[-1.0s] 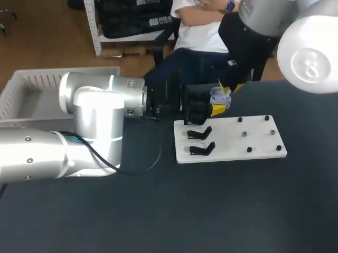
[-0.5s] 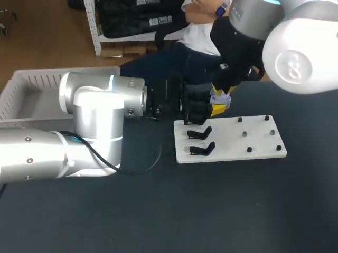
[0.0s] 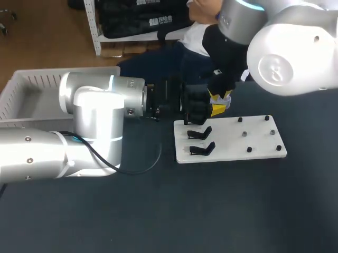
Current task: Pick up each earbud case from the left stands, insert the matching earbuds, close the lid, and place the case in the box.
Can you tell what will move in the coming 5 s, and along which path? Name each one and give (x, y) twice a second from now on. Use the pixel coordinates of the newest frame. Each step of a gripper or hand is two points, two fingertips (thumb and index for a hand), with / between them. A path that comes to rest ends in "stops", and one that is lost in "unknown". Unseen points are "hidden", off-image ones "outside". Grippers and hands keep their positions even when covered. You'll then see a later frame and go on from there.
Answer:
robot's right gripper: (216, 99)/(222, 97) (216, 98)/(222, 96) (216, 98)/(222, 96) (216, 100)/(222, 98) (216, 100)/(221, 98) (217, 99)/(222, 97) (216, 100)/(221, 98) (216, 100)/(222, 98) (216, 100)/(222, 98) (215, 100)/(223, 96) (211, 82)/(221, 79)

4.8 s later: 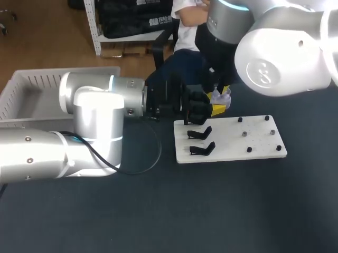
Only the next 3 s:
lavender earbud case: (220, 99) (220, 99) (221, 99) (188, 90) (147, 79) (106, 67) (85, 96)
hand on the left: (221, 0)/(232, 6) (222, 0)/(232, 5) (224, 0)/(235, 7) (225, 9)/(236, 18) (226, 20)/(236, 31) (227, 32)/(236, 44) (189, 84)/(184, 92)
hand on the right: outside outside outside outside outside (192, 81)/(196, 88) (198, 84)/(197, 92)
robot's left gripper: (223, 101)/(224, 107) (223, 101)/(224, 107) (223, 101)/(224, 107) (223, 101)/(224, 107) (184, 77)/(186, 84) (106, 67)/(109, 73) (86, 96)/(90, 101)
robot's right gripper: (211, 95)/(220, 91) (214, 76)/(224, 74) (217, 89)/(227, 87) (222, 86)/(234, 85) (262, 74)/(295, 82) (282, 86)/(317, 98) (291, 88)/(326, 102)

